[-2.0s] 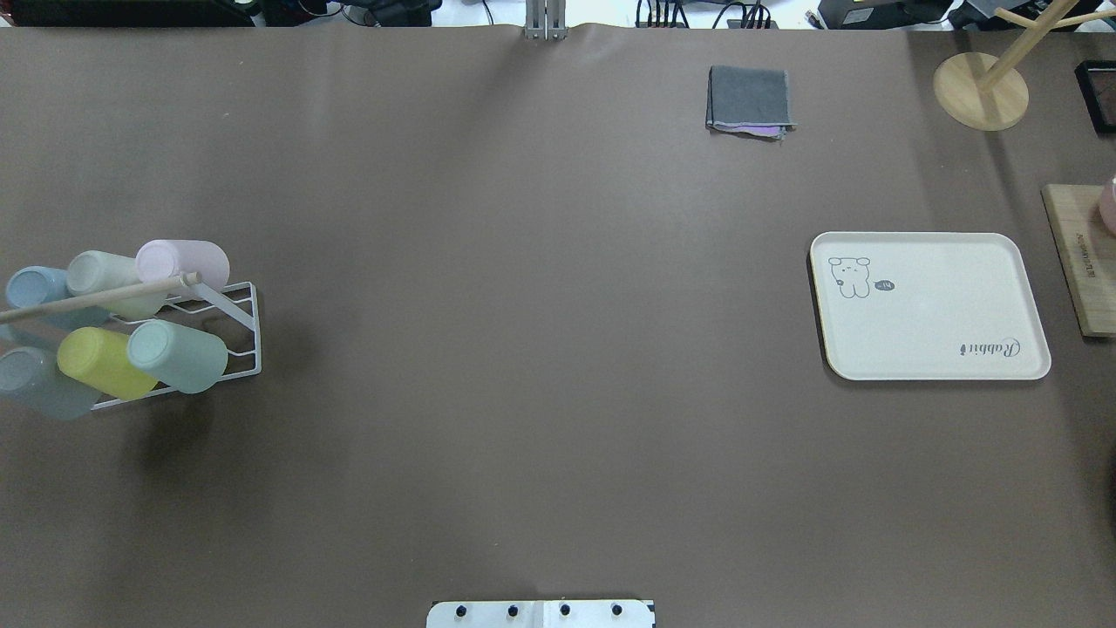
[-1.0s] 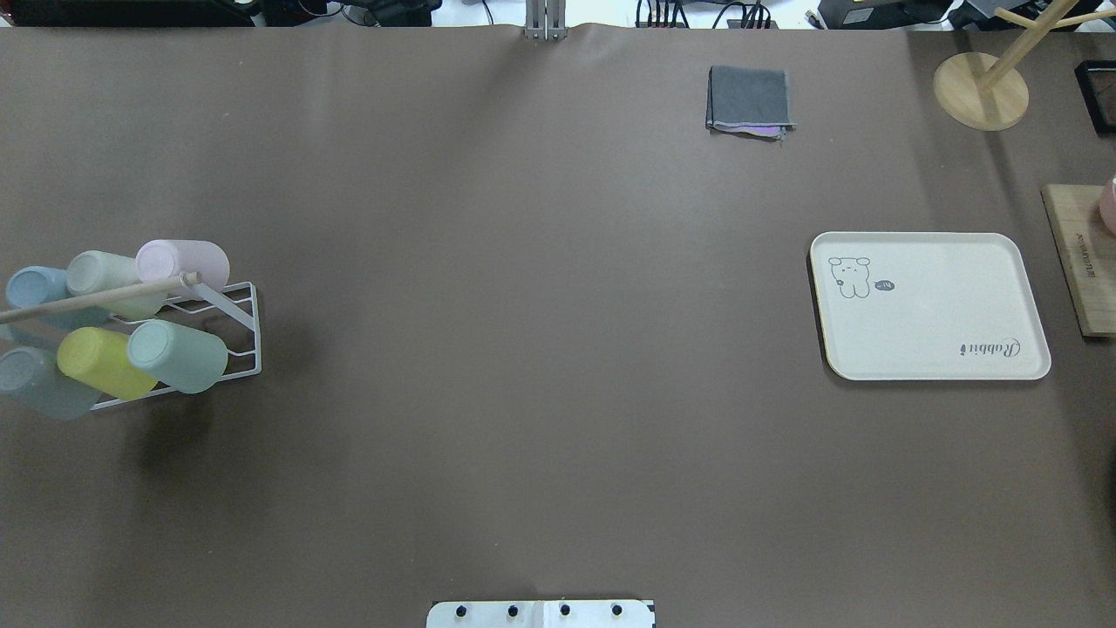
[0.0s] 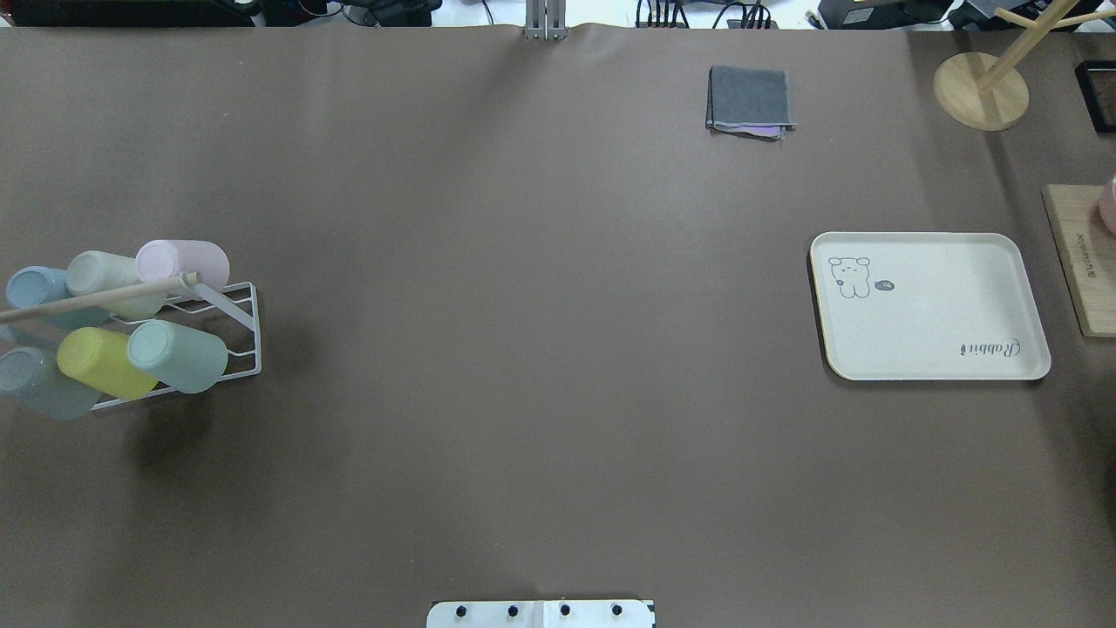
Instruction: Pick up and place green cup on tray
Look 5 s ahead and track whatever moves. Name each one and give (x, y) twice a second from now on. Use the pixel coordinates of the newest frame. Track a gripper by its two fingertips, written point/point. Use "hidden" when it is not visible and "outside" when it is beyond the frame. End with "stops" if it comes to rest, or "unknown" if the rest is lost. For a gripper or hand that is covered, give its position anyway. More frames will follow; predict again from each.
robot's left gripper: outside outside outside outside outside outside outside outside (41, 262)/(92, 322) (102, 287)/(134, 367) (137, 335)/(139, 426)
robot's right gripper: outside outside outside outside outside outside (1100, 278)/outside (1064, 287)/outside (1041, 290)/(1102, 294) (1027, 289)/(1079, 293) (1009, 286)/(1059, 288)

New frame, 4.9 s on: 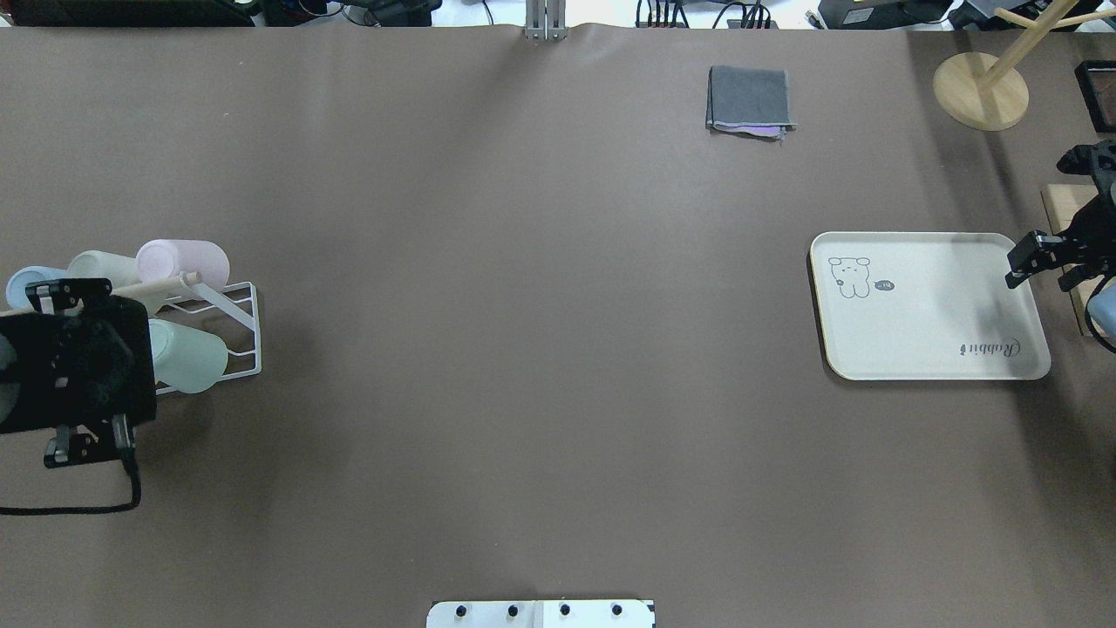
white rabbit tray: (929, 305) (929, 305) (929, 305) (929, 305) (935, 305) (936, 299) (932, 289) (913, 269) (841, 250) (769, 232) (646, 249)
robot's left gripper: (135, 322)/(144, 413) (121, 345)/(88, 427) (129, 324)/(67, 377) (164, 336)/(96, 374) (207, 336)/(142, 370) (208, 340)/(144, 373) (204, 345)/(139, 376) (212, 346)/(145, 374) (220, 343)/(151, 367) (221, 343)/(151, 367) (209, 337)/(158, 355)
robot's right gripper: (1011, 286)/(1061, 289) (1012, 291)/(1055, 293) (1019, 296)/(1057, 298) (1025, 300)/(1052, 301) (1027, 301)/(1049, 302) (1034, 300)/(1038, 300) (1032, 292)/(1036, 292) (1045, 262)/(1048, 263) (1028, 228)/(1031, 229) (911, 219)/(914, 220) (764, 241)/(768, 242)

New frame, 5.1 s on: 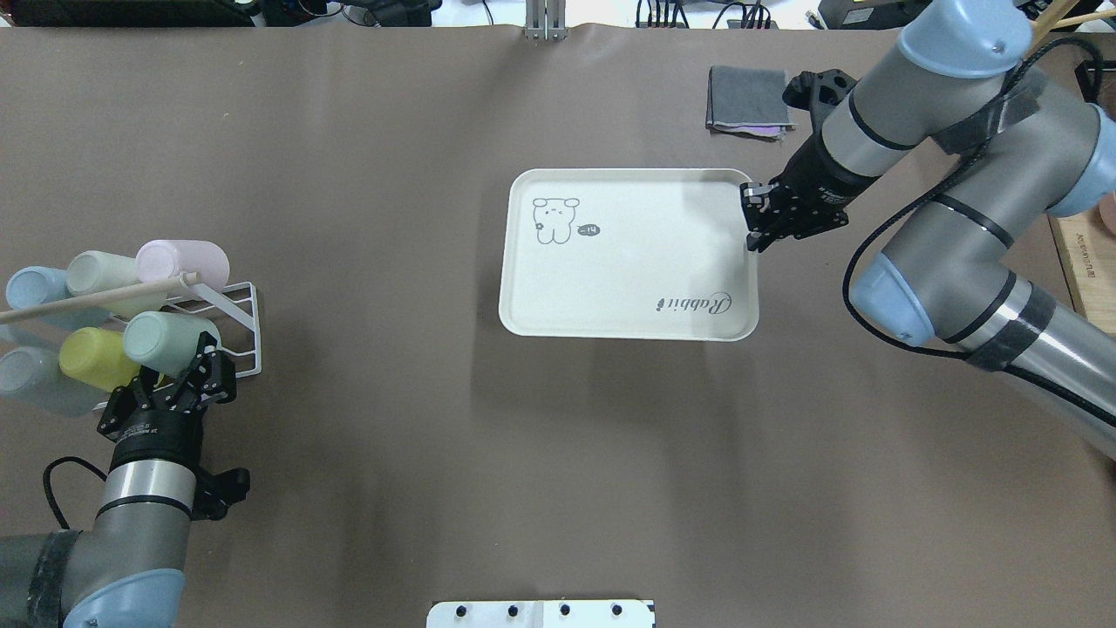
green cup: (171, 344) (149, 332) (129, 318) (102, 298) (125, 286) (246, 263) (354, 268) (460, 285) (492, 290) (502, 296) (506, 304)
white rabbit tray: (630, 253) (543, 291) (510, 313) (495, 330) (502, 337) stops
robot's left gripper: (207, 336)/(156, 354) (184, 322)/(132, 339) (155, 310)/(101, 328) (137, 290)/(84, 311) (162, 263)/(134, 296) (265, 235)/(268, 282) (395, 244)/(414, 296) (475, 265)/(502, 315) (482, 266)/(513, 308) (492, 277)/(521, 315) (495, 289)/(522, 325)
robot's right gripper: (753, 245)/(756, 246) (664, 282)/(668, 282) (611, 298)/(615, 298) (605, 312)/(609, 312) (612, 320)/(616, 320) (599, 313)/(628, 316) (646, 252)/(705, 261) (754, 187)/(811, 199) (882, 185)/(936, 188) (998, 229)/(1052, 221) (1101, 249)/outside

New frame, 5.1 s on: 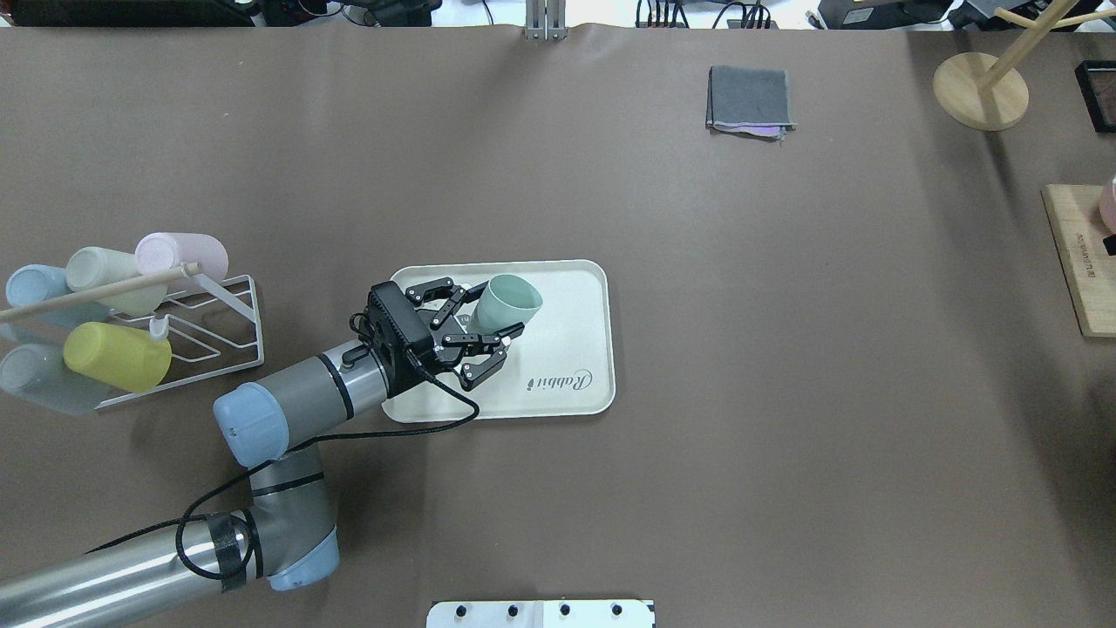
green cup: (506, 305) (511, 309) (514, 309) (516, 316) (517, 323) (517, 328) (518, 326) (524, 322) (535, 320) stops
robot's left gripper: (495, 289)/(522, 326) (502, 291)/(529, 327) (504, 293)/(531, 329) (505, 300)/(532, 335) (508, 302)/(535, 338) (507, 312)/(533, 351) (505, 310)/(533, 354) (504, 307)/(535, 354) (501, 304)/(535, 355) (510, 290)/(548, 345) (513, 198)/(564, 253)
robot's right gripper: (1113, 249)/outside outside outside outside outside stops

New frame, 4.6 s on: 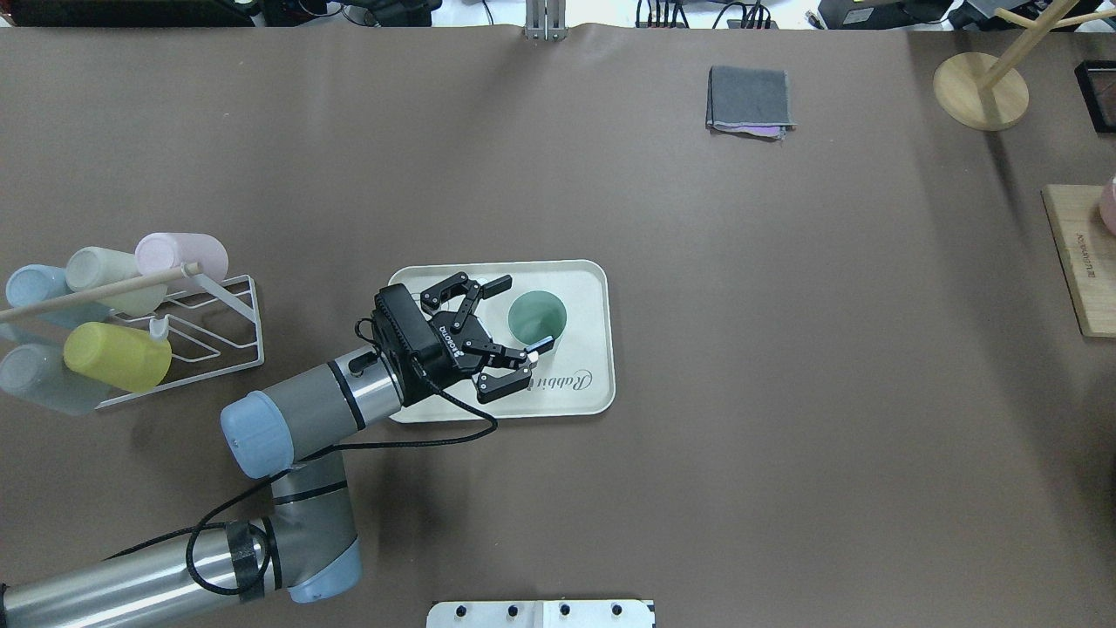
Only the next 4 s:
robot's left gripper: (516, 277)/(555, 333) (500, 154)/(555, 208) (352, 12)/(417, 62) (112, 30)/(186, 59) outside outside outside outside outside

